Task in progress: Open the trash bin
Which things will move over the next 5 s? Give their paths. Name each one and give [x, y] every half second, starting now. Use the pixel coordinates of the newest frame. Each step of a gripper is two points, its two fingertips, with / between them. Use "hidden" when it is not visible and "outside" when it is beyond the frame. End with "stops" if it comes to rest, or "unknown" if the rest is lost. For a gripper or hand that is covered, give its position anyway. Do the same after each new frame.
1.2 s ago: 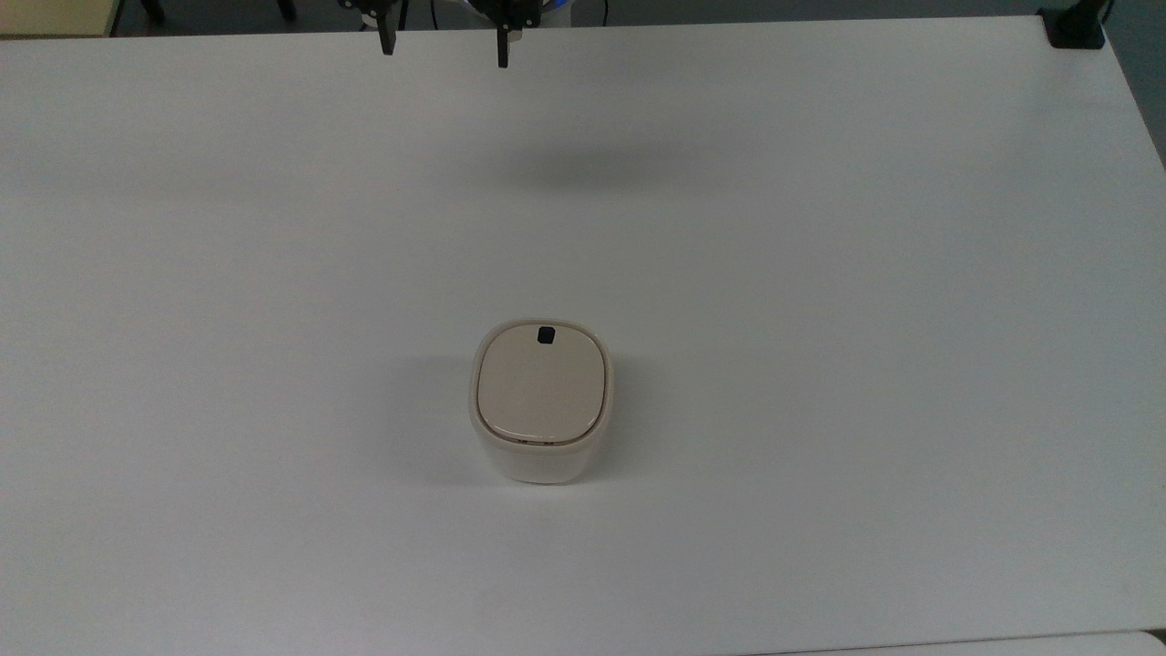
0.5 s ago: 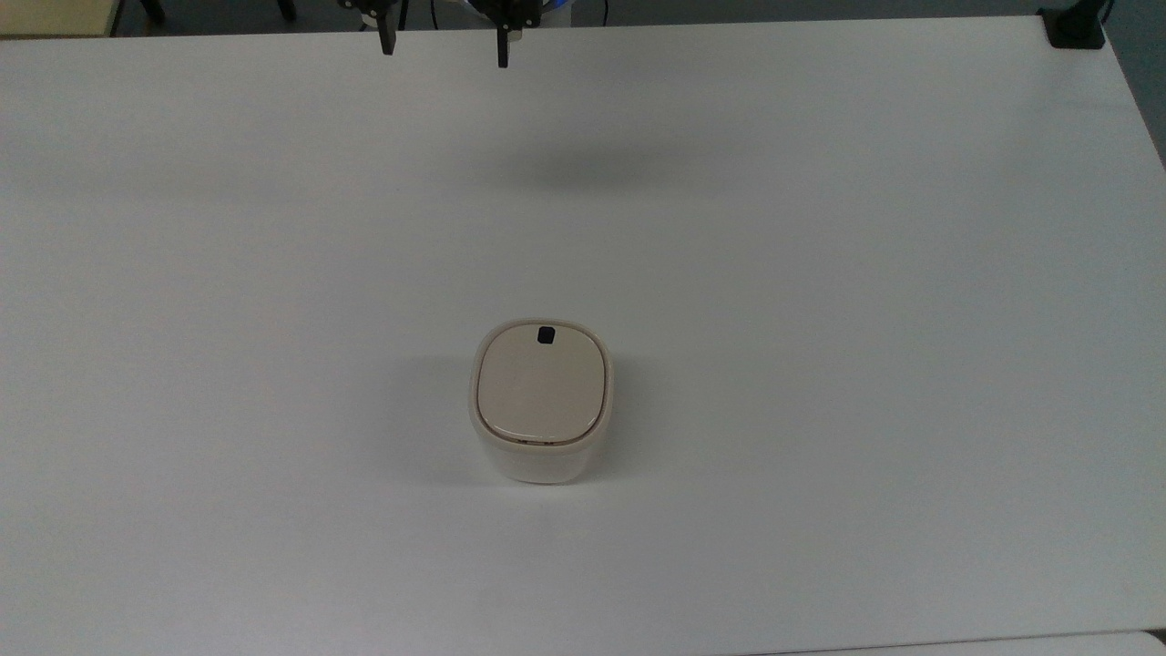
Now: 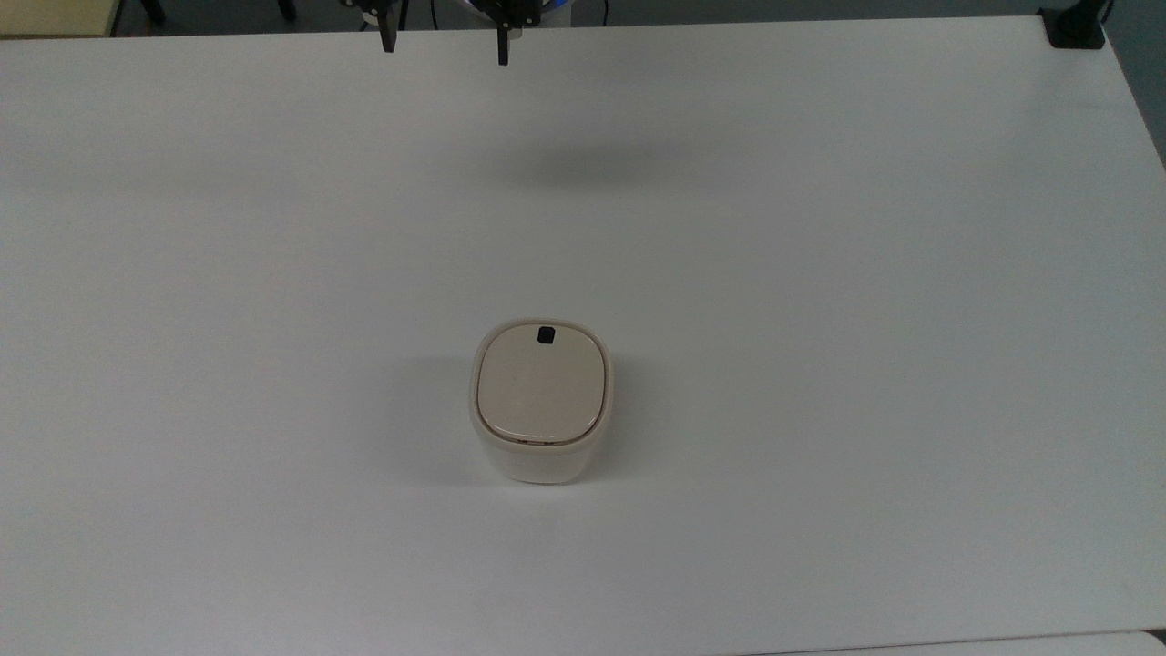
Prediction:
gripper: [398, 49]/[500, 61] [399, 33]/[500, 46] [425, 55]/[502, 70] [472, 190]/[475, 191] [511, 296]/[512, 296] [528, 344]/[528, 344] [548, 350]/[548, 351] [530, 317]/[530, 317] [500, 222]/[500, 222] [481, 70]/[492, 76] [433, 29]/[507, 54]

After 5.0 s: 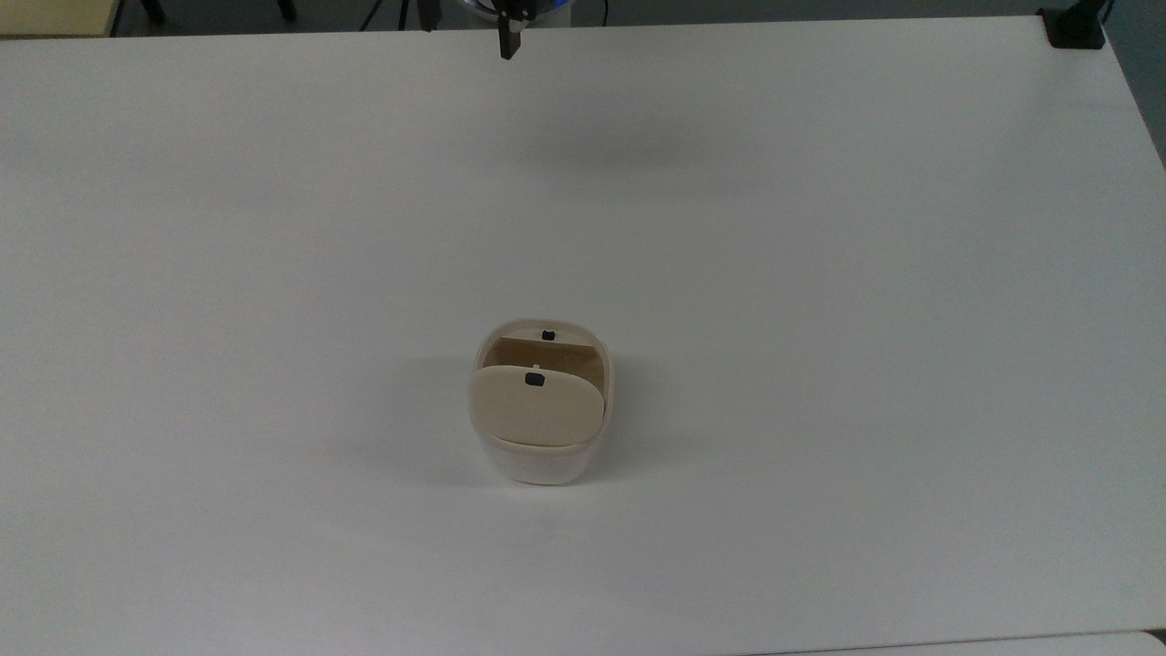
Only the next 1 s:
gripper: [434, 29]/[507, 54] [387, 24]/[488, 42] [382, 31]/[487, 41]

